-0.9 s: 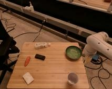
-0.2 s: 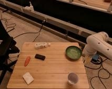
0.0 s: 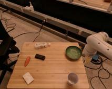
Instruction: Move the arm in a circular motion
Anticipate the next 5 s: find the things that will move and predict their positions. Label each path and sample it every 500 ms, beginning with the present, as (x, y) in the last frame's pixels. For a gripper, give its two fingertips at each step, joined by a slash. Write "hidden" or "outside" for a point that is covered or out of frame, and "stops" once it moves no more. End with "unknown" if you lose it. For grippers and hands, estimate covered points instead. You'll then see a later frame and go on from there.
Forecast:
robot's right gripper: (86, 63)/(83, 53) (86, 63)/(83, 53) (85, 59)/(84, 57) (79, 53)/(79, 52) (70, 49)/(69, 48) (59, 52)/(59, 51) (67, 60)/(67, 59) (80, 52)/(80, 51) (71, 47)/(70, 46) (60, 51)/(59, 51) (68, 58)/(68, 58)

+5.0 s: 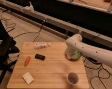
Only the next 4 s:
robot's right gripper: (68, 58)/(68, 58) (76, 53)/(76, 52) (62, 51)/(62, 51) (61, 62)/(60, 61) (72, 58)/(72, 57) (66, 49)/(66, 49) (59, 55)/(59, 55) (67, 61)/(67, 60) (72, 52)/(71, 51)

